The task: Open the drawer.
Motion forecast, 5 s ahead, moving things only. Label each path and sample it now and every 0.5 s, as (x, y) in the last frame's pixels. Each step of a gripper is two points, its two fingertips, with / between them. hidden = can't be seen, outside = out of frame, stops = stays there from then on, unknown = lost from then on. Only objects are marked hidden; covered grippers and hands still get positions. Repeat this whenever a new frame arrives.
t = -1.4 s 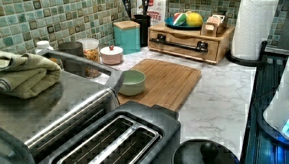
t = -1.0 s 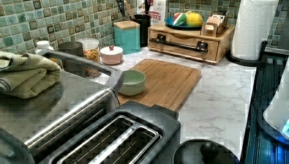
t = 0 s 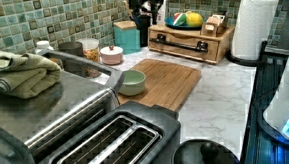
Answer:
wooden drawer with black handle: (184, 44) (184, 44) (184, 44) (184, 44) (184, 44) (184, 44) (184, 44) (184, 44) (184, 44) (183, 45) (179, 47)
black robot gripper: (139, 29)/(155, 24) (149, 32)/(162, 27) (160, 29)/(173, 23) (163, 31)/(175, 25) (165, 33)/(177, 27) (167, 36)/(179, 31) (167, 45)/(179, 39) (166, 52)/(178, 46) (165, 57)/(177, 52) (161, 58)/(173, 54) (153, 62)/(166, 59)

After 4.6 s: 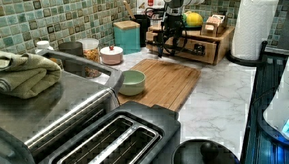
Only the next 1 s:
wooden drawer with black handle: (182, 45) (178, 48) (171, 52)
black robot gripper: (160, 58)/(173, 54) (151, 63)/(165, 60) (140, 71)/(154, 68)

